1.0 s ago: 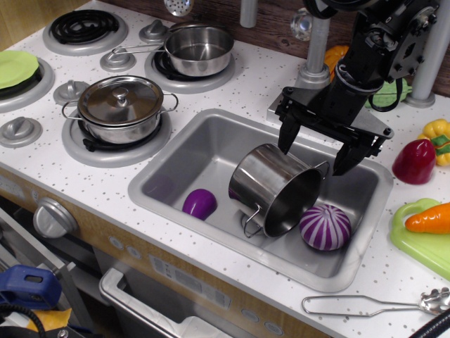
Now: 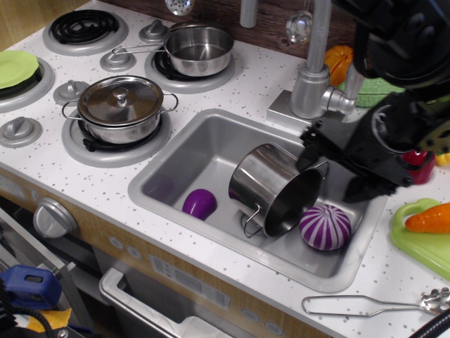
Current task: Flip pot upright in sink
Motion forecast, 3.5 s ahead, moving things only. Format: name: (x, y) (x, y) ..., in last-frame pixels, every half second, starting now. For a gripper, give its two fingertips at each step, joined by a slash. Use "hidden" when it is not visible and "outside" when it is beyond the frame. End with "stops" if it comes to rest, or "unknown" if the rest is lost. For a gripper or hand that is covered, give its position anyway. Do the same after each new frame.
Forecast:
tall steel pot with two handles: (276, 190) (276, 190) (276, 190) (275, 190) (273, 189) (269, 185) (270, 176) (277, 189)
black robot gripper: (298, 170)/(346, 201) (282, 174)/(324, 203) (273, 176)/(314, 205) (264, 169)/(302, 195) (256, 171)/(283, 190) (245, 170)/(272, 183) (229, 169)/(245, 175) (232, 178)/(243, 181)

